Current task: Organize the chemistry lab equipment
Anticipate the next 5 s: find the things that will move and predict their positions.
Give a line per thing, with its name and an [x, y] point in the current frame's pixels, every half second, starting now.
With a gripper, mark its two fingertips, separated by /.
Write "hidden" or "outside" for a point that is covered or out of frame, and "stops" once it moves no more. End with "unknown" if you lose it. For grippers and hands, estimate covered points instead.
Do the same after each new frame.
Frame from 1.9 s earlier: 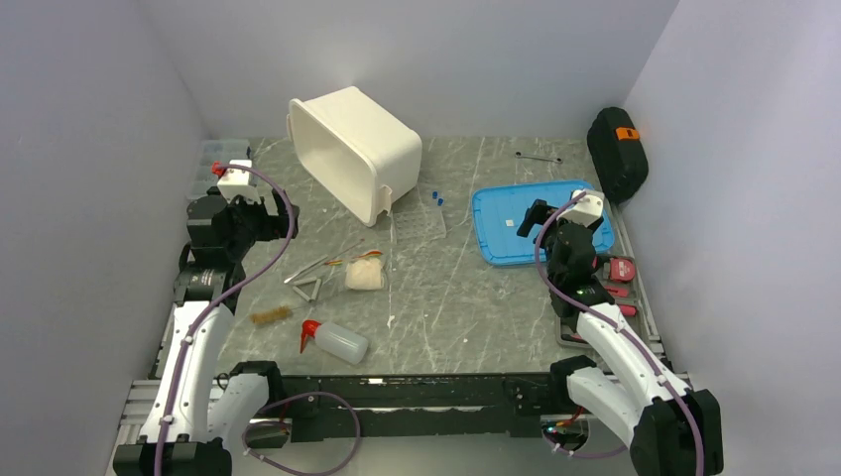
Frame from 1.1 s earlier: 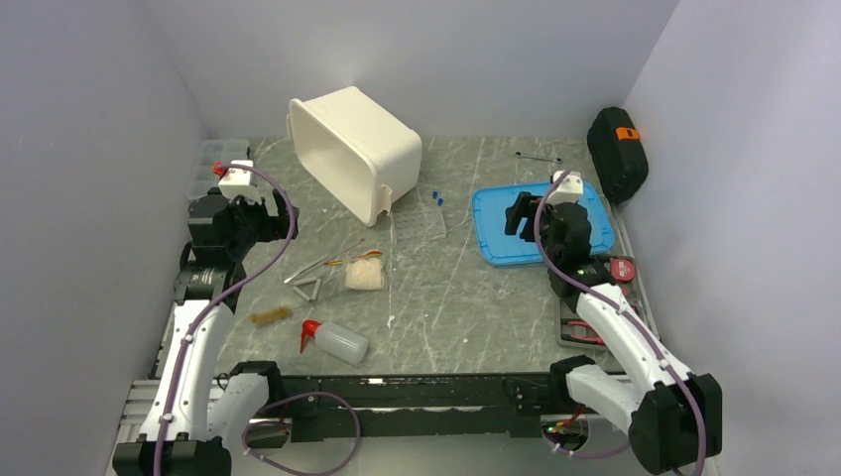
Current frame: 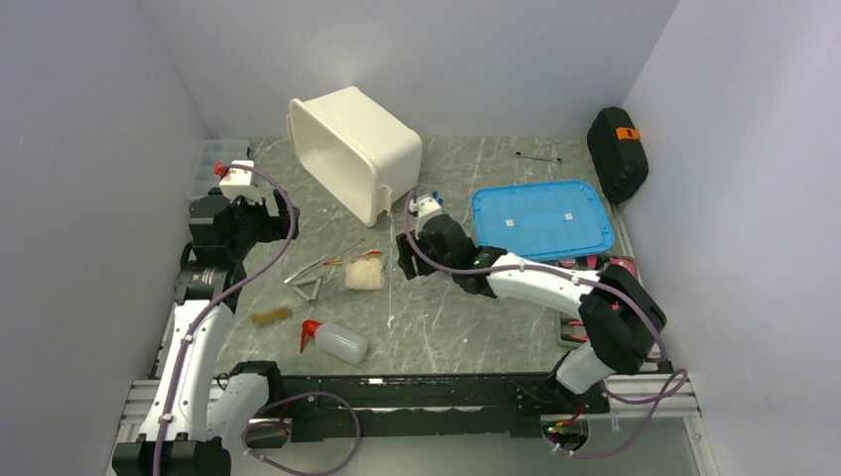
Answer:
small bag of beige material: [364, 274] [364, 274] [364, 274] [364, 274] [369, 274] [377, 278] [388, 291] stops
robot's right gripper: [399, 262]/[420, 251] [363, 283]/[383, 267] [368, 287]/[386, 273] [371, 283]/[381, 276] [381, 279]/[381, 279] [390, 285]/[390, 285] [392, 302]/[409, 289] [390, 248]/[412, 237] [372, 184]/[393, 178] [368, 184]/[381, 181] [370, 180]/[379, 178]

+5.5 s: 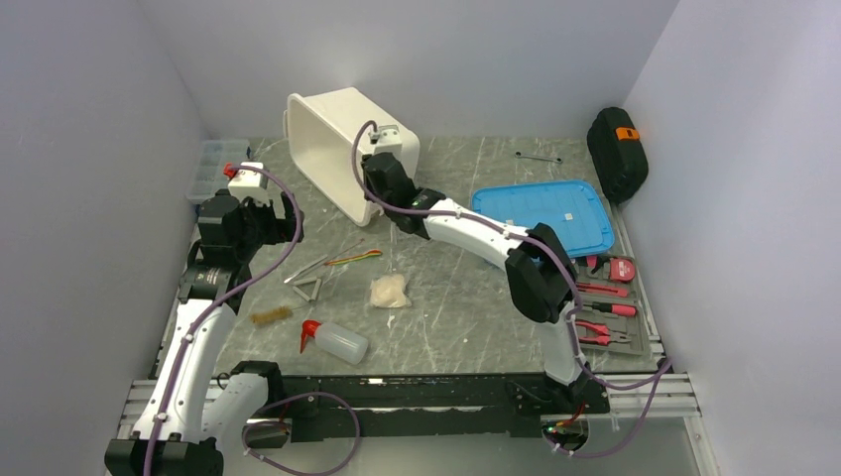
white plastic bin: [351, 153] [349, 150] [358, 148] [371, 151] [385, 156] [390, 160] stops
robot's right gripper: [369, 178]/[378, 177] [390, 161]/[398, 162] [408, 156]/[414, 159] [421, 154]/[424, 158] [431, 167]/[434, 171] [440, 173]/[442, 178] [446, 171]/[455, 191] [466, 174]/[485, 185] [404, 254]/[422, 249] [390, 290]/[402, 285] [395, 297]/[403, 293]

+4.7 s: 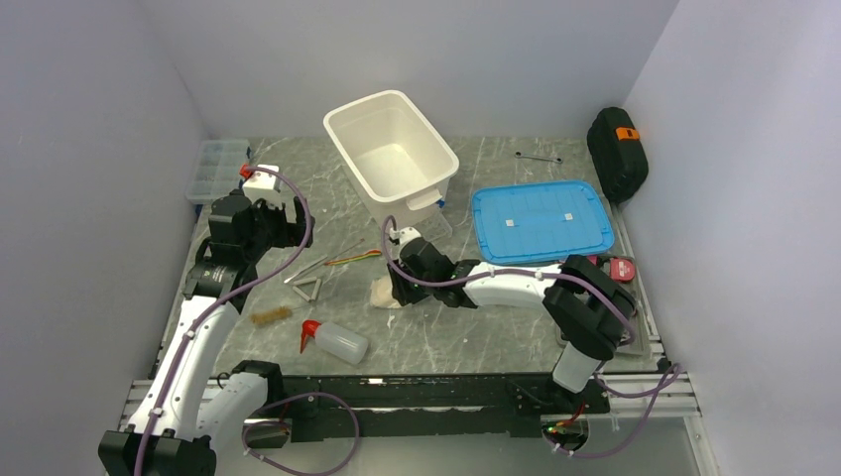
small bag of beige material: [389, 292] [389, 292] [394, 264] [390, 170] [389, 152] [390, 180] [394, 190] stops
robot's left gripper: [273, 213]/[313, 218] [273, 213]/[313, 218] [265, 212]/[306, 216] [262, 211]/[304, 215] [260, 211]/[303, 214] [260, 210]/[302, 213] [260, 210]/[302, 213] [257, 210]/[300, 213] [242, 211]/[286, 211] stops
robot's right gripper: [393, 294]/[403, 289] [401, 297]/[404, 295] [408, 278]/[408, 278] [410, 176]/[410, 176] [404, 159]/[404, 158] [401, 186]/[401, 186] [394, 192]/[410, 184] [391, 164]/[413, 153] [352, 252]/[375, 224] [338, 324]/[356, 293] [330, 337]/[346, 305]

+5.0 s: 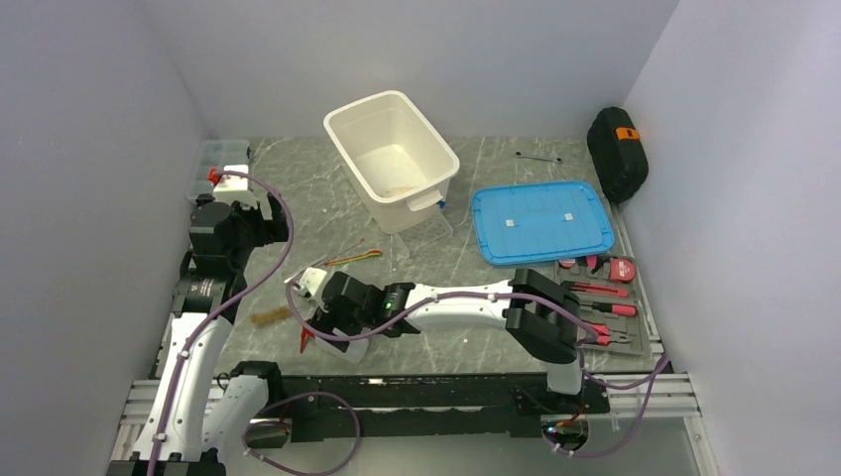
wash bottle with red spout: [336, 342] [339, 333] [340, 332] [344, 329] [383, 239] [390, 152] [392, 157] [394, 167] [397, 179] [397, 185] [397, 190]
robot's right gripper: [329, 337]/[345, 305] [332, 342]/[346, 314] [336, 341]/[346, 320] [340, 337]/[350, 316] [375, 254]/[393, 237] [377, 170]/[399, 159] [381, 162]/[401, 153] [386, 184]/[404, 176] [390, 194]/[407, 187] stops

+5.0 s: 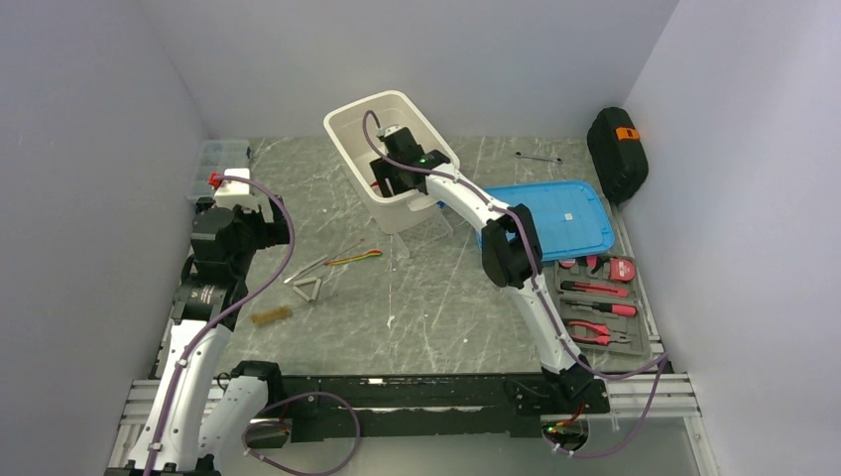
small clear glass beaker: [503, 285] [503, 285] [503, 285] [503, 285] [503, 285] [503, 285] [503, 285] [502, 275] [473, 203] [443, 145] [424, 156]
robot's right gripper: [388, 194]/[412, 184] [383, 162]/[412, 150] [436, 196]/[466, 188] [494, 271]/[520, 273] [505, 284]/[528, 290] [509, 283]/[520, 286] [510, 284]/[512, 285] [510, 274]/[510, 274] [485, 194]/[485, 194] [453, 140]/[454, 140] [432, 152]/[432, 152]

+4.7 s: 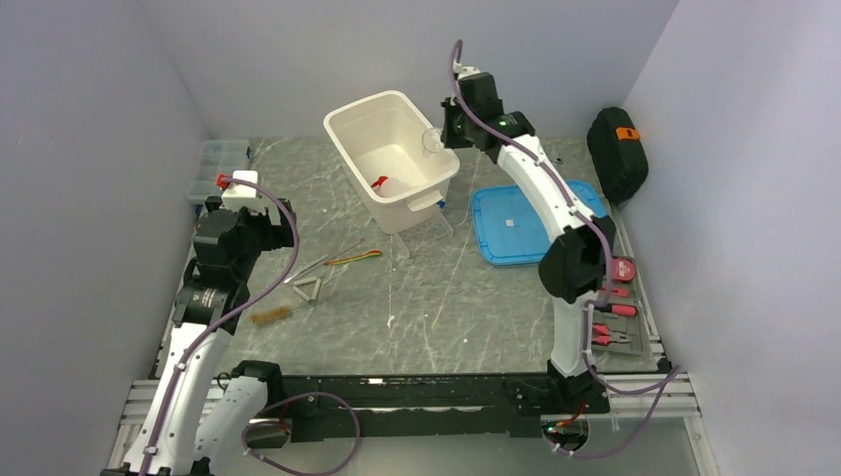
small clear glass beaker: [434, 139] [420, 163] [420, 173] [422, 179] stops
robot's left gripper: [250, 211]/[294, 213] [251, 211]/[295, 213] [252, 211]/[296, 213] [253, 211]/[296, 214] [253, 211]/[297, 214] [253, 211]/[297, 214] [272, 218]/[312, 223] [288, 242]/[320, 248] [299, 270]/[323, 274] [310, 284]/[326, 285] [314, 290]/[324, 291]
robot's right gripper: [443, 139]/[443, 139] [432, 161]/[432, 161] [432, 173]/[432, 173] [432, 175]/[434, 174] [427, 174]/[436, 172] [413, 172]/[432, 165] [408, 152]/[436, 143] [443, 168]/[475, 163] [468, 177]/[499, 176] stops

